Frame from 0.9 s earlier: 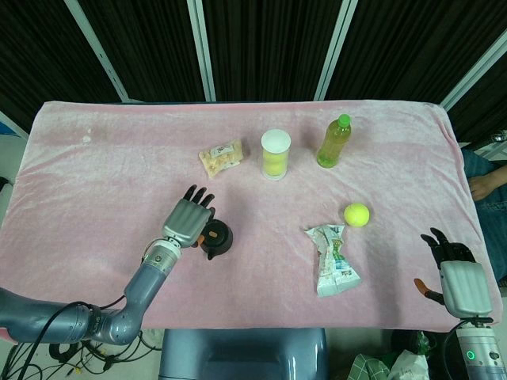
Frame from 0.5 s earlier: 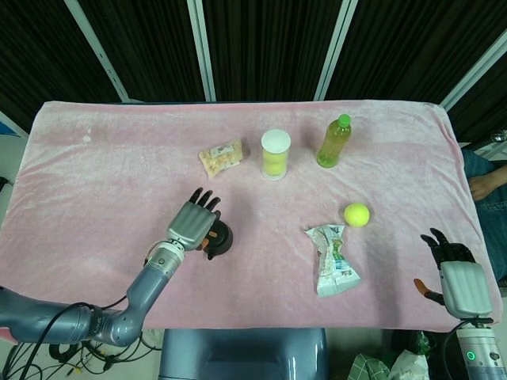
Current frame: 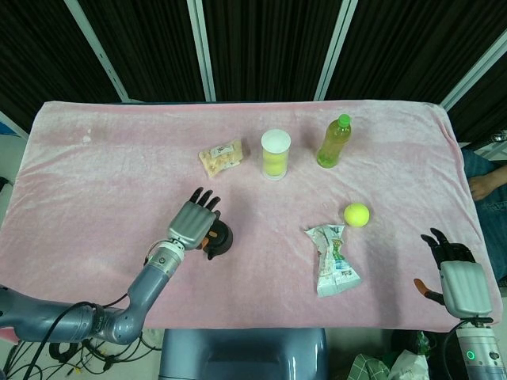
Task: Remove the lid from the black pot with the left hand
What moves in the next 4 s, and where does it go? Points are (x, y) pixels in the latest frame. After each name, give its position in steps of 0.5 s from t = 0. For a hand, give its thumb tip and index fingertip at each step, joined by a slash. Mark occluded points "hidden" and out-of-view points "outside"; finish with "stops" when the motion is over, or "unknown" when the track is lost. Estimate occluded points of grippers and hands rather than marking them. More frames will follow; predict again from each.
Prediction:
black teapot lid: (214, 233) (214, 233) (214, 233) (214, 233) (211, 223) (175, 223) (176, 224) (181, 226) (182, 226)
left robot hand: (207, 239)/(218, 215) (210, 240)/(221, 219) (213, 239)/(222, 222) (214, 237)/(221, 224) (209, 225)/(214, 217) (171, 225)/(176, 216) (173, 226)/(178, 218) (175, 237)/(190, 203) (158, 238)/(172, 187)

